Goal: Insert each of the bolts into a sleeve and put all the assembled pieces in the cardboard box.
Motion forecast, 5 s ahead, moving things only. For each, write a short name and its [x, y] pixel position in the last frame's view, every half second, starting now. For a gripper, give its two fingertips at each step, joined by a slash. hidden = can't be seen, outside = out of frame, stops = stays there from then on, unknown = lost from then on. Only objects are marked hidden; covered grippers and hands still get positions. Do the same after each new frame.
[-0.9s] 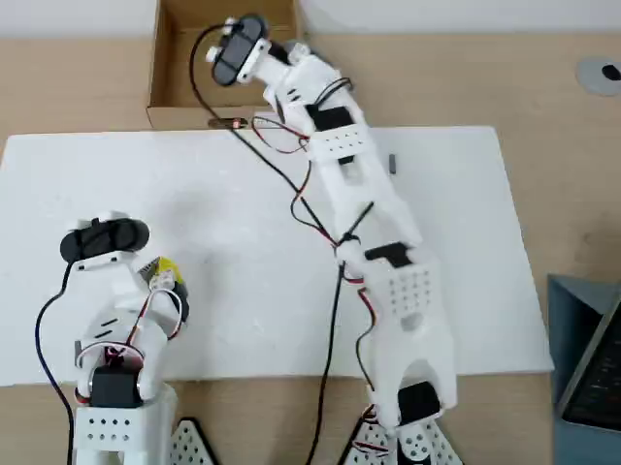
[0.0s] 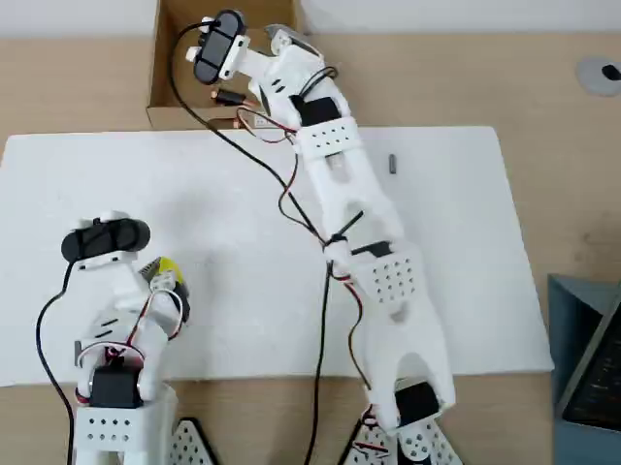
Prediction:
right gripper: [251, 66]/[268, 29] [263, 48]/[281, 16] [300, 34]/[317, 9] [360, 50]/[375, 29] [393, 93]/[405, 72] [407, 186]/[418, 170] [392, 247]/[405, 234] [363, 267]/[373, 256] [359, 274]/[368, 265] stops

